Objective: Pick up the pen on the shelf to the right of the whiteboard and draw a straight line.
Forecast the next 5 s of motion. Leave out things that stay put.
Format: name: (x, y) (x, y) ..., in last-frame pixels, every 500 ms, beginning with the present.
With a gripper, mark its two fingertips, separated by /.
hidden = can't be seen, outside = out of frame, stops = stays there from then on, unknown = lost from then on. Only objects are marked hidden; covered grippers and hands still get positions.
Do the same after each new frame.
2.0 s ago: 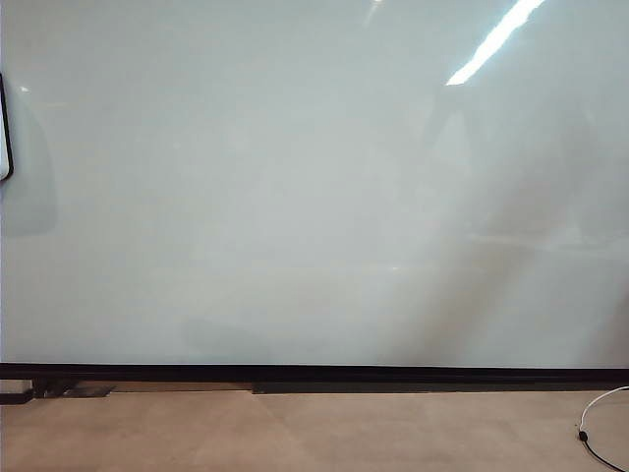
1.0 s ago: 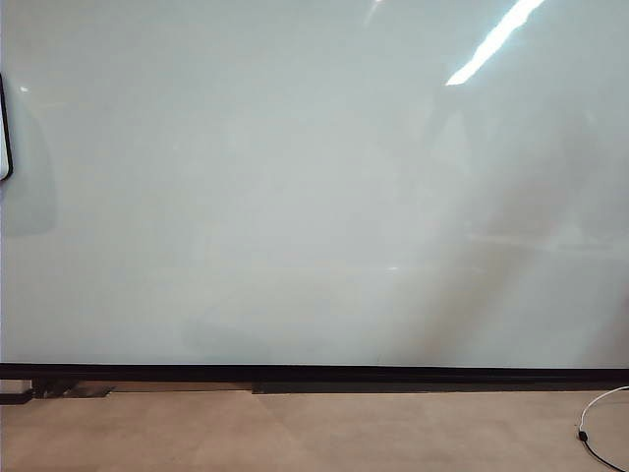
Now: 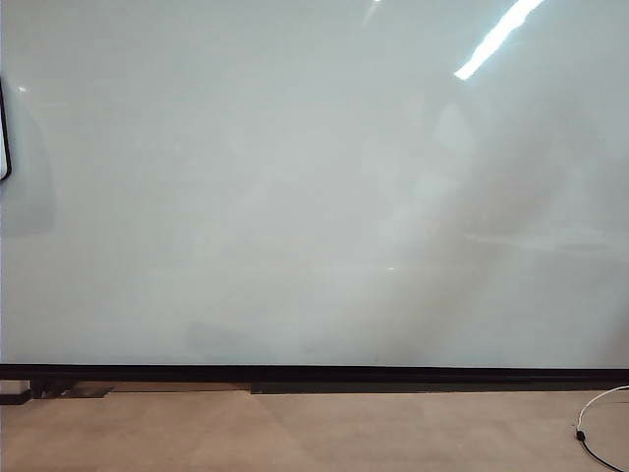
white marker pen with black tip: hidden hidden hidden hidden hidden (621, 152) (577, 167) (530, 167) (488, 156) (482, 185) (479, 178)
robot's right gripper: outside outside outside outside outside outside (611, 164)/(619, 164) (535, 148)/(543, 148) (503, 149)/(510, 150) (496, 178)/(503, 178) (493, 175)/(500, 175)

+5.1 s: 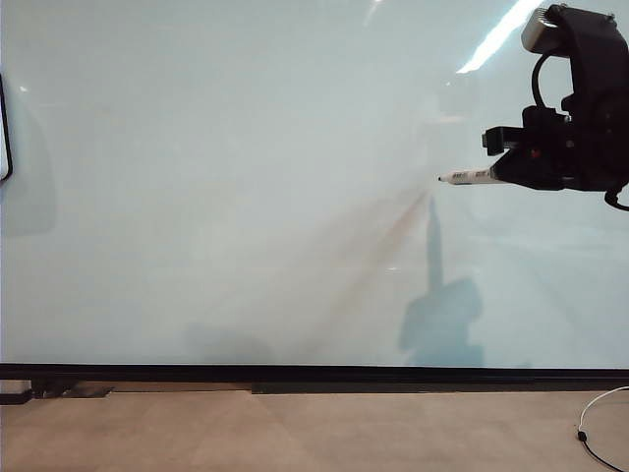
white marker pen with black tip: (479, 177) (490, 172) (497, 178) (473, 190) (448, 190) (445, 189) (452, 191) (467, 187) (495, 190) (525, 183) (561, 179)
robot's right gripper: (493, 172)/(500, 172) (503, 167)/(510, 167) (511, 172)/(518, 172) (494, 182)/(501, 182) (455, 185)/(461, 186) (458, 183)/(464, 184) (466, 189)/(472, 189) (481, 183)/(487, 183) (510, 185)/(517, 185) (538, 181)/(545, 180) (572, 175)/(580, 174)

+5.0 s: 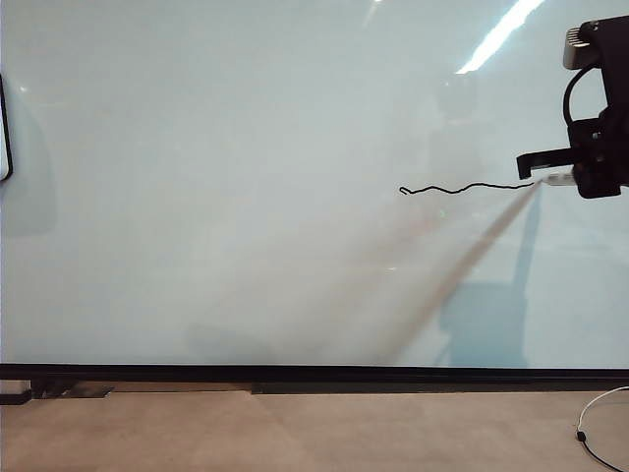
white marker pen with black tip: (562, 179) (590, 167) hidden hidden (618, 111) (611, 101) (613, 99) (623, 81) (625, 76) (624, 92) (624, 93)
robot's right gripper: (573, 175)/(581, 174) (594, 173)/(603, 171) outside outside outside outside outside outside outside outside outside

